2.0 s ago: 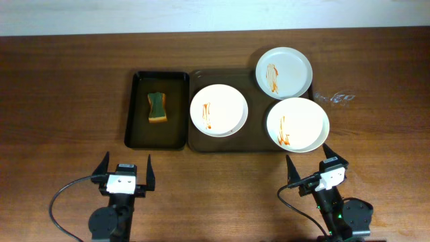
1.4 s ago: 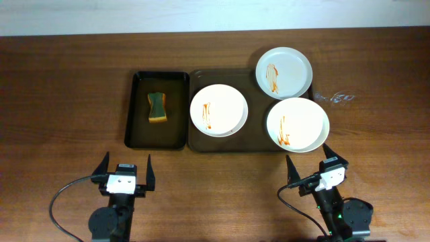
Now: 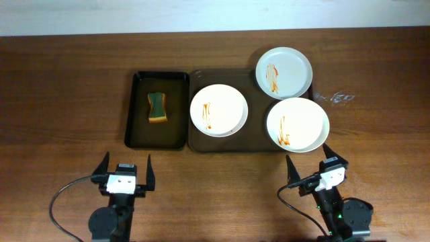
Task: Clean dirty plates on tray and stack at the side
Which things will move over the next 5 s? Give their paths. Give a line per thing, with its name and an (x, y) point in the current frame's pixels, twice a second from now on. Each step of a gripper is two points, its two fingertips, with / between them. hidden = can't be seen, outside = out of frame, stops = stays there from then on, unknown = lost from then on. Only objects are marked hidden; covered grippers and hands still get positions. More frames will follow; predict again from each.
robot's left gripper: (110, 153)/(148, 155) (110, 153)/(148, 155) (110, 153)/(148, 155) (110, 153)/(148, 155) (111, 152)/(149, 155) (112, 128)/(151, 134) (131, 78)/(164, 88) (125, 96)/(157, 87) (136, 98)/(162, 92) (154, 106)/(166, 105) (152, 109)/(167, 107)
robot's right gripper: (289, 155)/(322, 145) (289, 155)/(322, 145) (289, 155)/(322, 145) (289, 155)/(322, 145) (289, 155)/(322, 145) (292, 152)/(327, 139) (283, 95)/(313, 85) (256, 98)/(277, 97) (243, 98)/(264, 98) stops

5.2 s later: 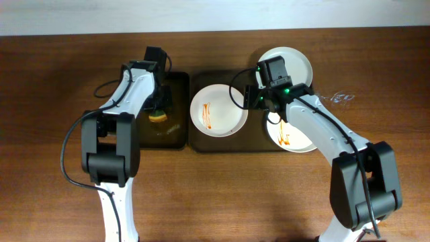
green and yellow sponge: (158, 112) (182, 95) (199, 102) (209, 111) (206, 116) (211, 113) (218, 117) (218, 108) (220, 102) (228, 107) (224, 108)
pinkish white plate: (219, 110) (219, 110) (221, 112) (223, 113) (223, 110) (222, 106) (224, 104) (227, 102) stops
robot's left gripper: (159, 108)/(159, 108) (186, 86)/(186, 86) (197, 78)/(197, 78) (212, 109)/(212, 109) (220, 102)/(220, 102) (210, 109)/(210, 109) (226, 100)/(226, 100) (227, 108)/(227, 108) (213, 101)/(213, 101) (219, 93)/(219, 93) (228, 104)/(228, 104)
robot's right gripper: (246, 96)/(266, 97) (241, 108)/(258, 110) (243, 112)/(244, 112) (250, 115)/(250, 115) (249, 112)/(249, 112) (248, 105)/(248, 105) (257, 106)/(258, 106) (255, 107)/(255, 107) stops

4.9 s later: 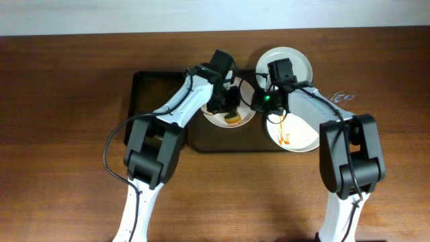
green and yellow sponge: (232, 117) (190, 71) (170, 65) (171, 61) (197, 61) (207, 64) (212, 66) (210, 67) (207, 70) stops
pinkish white plate: (228, 101) (225, 110) (234, 103) (242, 82) (314, 75) (334, 87) (347, 96) stops
cream white plate: (298, 124) (298, 124) (298, 124) (298, 124) (298, 124) (298, 124) (298, 124) (293, 124) (287, 123) (279, 123) (260, 123)
robot's left gripper: (236, 108)/(236, 108) (194, 60)/(194, 60) (171, 54)/(171, 54) (171, 50)/(171, 50) (197, 47)/(197, 47) (216, 52)/(216, 52) (215, 52)/(215, 52) (210, 54)/(210, 54) (209, 60)/(209, 60) (210, 56)/(210, 56) (210, 57)/(210, 57)
robot's right gripper: (254, 105)/(254, 105) (251, 110)/(251, 110) (262, 96)/(262, 96) (259, 81)/(260, 80) (347, 86)/(348, 86) (386, 119)/(386, 120) (364, 108)/(384, 123) (315, 119)/(329, 121) (289, 127)/(290, 127) (305, 127)/(315, 128) (305, 134)/(312, 134)

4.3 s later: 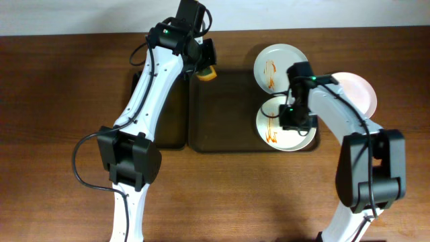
green and yellow sponge: (206, 73) (207, 72) (207, 72) (208, 75) (211, 91) (218, 109) (230, 108) (224, 104) (234, 114) (221, 126) (219, 112)
cream white plate: (286, 123) (267, 123) (249, 124) (236, 121) (231, 118) (229, 110) stops
robot's left gripper: (208, 61)/(208, 61) (210, 56)/(210, 56) (210, 58)/(210, 58) (209, 62)/(209, 62) (217, 85)/(217, 85) (221, 109)/(221, 109) (233, 100)/(233, 100) (229, 99)/(229, 99) (231, 114)/(231, 114) (218, 110)/(218, 110) (236, 104)/(236, 104)
robot's right gripper: (284, 127)/(293, 128) (307, 128)/(316, 129) (282, 132)/(282, 132) (251, 120)/(270, 123) (256, 117)/(256, 117) (255, 113)/(255, 114) stops

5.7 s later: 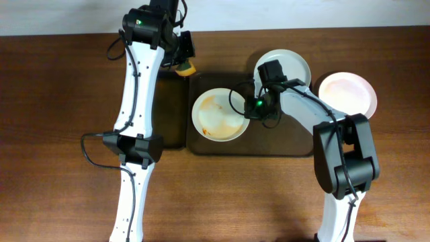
green and yellow sponge: (185, 68) (185, 67) (194, 79) (209, 103) (220, 120) (225, 119) (226, 108) (219, 106) (212, 118) (222, 130) (221, 132)
cream white plate: (221, 114) (241, 100) (238, 98) (228, 107) (226, 109) (224, 111) (223, 110) (223, 111) (224, 111) stops
robot's left gripper: (189, 55)/(189, 55) (189, 54)/(189, 54) (189, 59)/(189, 59) (212, 97)/(212, 97) (221, 122)/(221, 122) (218, 114)/(218, 114) (214, 119)/(214, 119) (226, 95)/(226, 95) (222, 123)/(222, 123) (220, 131)/(220, 131) (212, 115)/(212, 115)
robot's right gripper: (247, 115)/(247, 115) (271, 97)/(271, 97) (271, 102)/(272, 102) (253, 117)/(254, 117) (251, 115)/(252, 115) stops

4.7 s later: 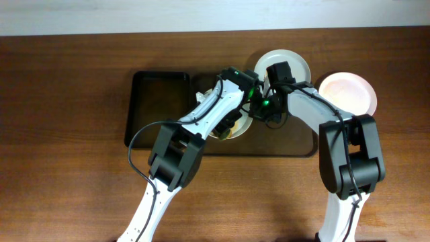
green and yellow sponge: (225, 132) (218, 132) (231, 105) (219, 92) (206, 79) (198, 72) (206, 89) (213, 105) (221, 117) (227, 116) (200, 76)
cream white plate: (224, 112) (225, 114) (227, 110) (244, 103) (261, 96) (271, 91) (258, 94) (245, 97) (234, 99) (238, 95) (231, 109)
robot's left gripper: (218, 132)/(218, 132) (211, 133)/(211, 133) (228, 97)/(228, 97) (208, 60)/(208, 60) (206, 63)/(206, 63) (199, 57)/(199, 57) (211, 85)/(211, 85) (225, 116)/(225, 116) (214, 104)/(214, 104) (233, 111)/(233, 111) (202, 66)/(202, 66)
robot's right gripper: (251, 115)/(251, 115) (251, 115)/(251, 115) (253, 113)/(253, 113) (249, 109)/(252, 110) (275, 106)/(275, 106) (303, 90)/(303, 90) (273, 104)/(273, 104) (257, 109)/(257, 109) stops

